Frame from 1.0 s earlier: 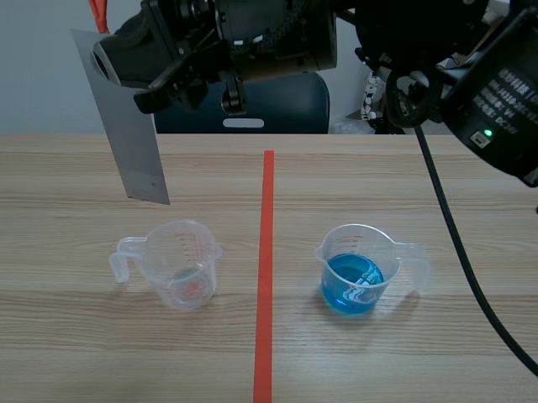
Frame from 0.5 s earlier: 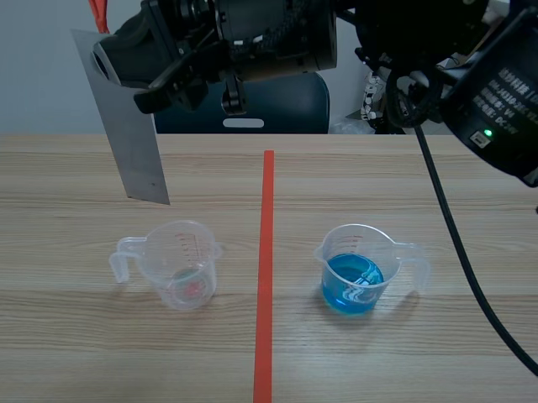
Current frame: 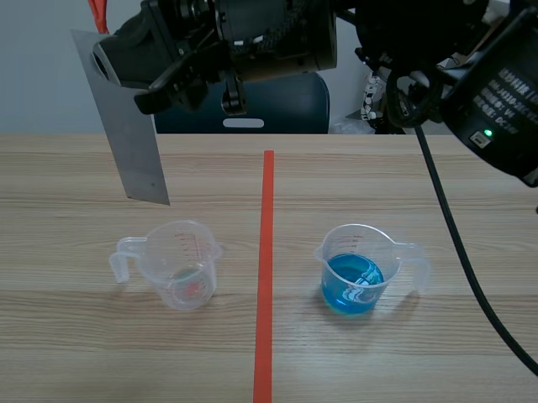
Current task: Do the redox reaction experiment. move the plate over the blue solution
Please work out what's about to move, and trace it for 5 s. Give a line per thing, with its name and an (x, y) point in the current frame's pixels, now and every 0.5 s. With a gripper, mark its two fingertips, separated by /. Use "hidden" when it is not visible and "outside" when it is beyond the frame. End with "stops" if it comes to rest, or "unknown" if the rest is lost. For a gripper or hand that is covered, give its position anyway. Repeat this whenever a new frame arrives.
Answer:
metal plate with red strap: (126, 117) (162, 109) (251, 103) (340, 104) (384, 125) (414, 140) (408, 144) (395, 143) stops
robot's left gripper: outside outside outside outside (78, 280)/(121, 354) (137, 203)/(160, 244) (210, 208)/(210, 208) (278, 213)/(278, 213) (294, 215)/(294, 215) (279, 233)/(279, 233) (281, 228)/(281, 228)
robot's right gripper: (108, 55)/(109, 55) (143, 53)/(144, 53) (245, 46)/(245, 45) (358, 20)/(358, 19) (406, 66)/(406, 65) (437, 87)/(437, 87) (423, 93)/(423, 92) (408, 91)/(408, 90) stops

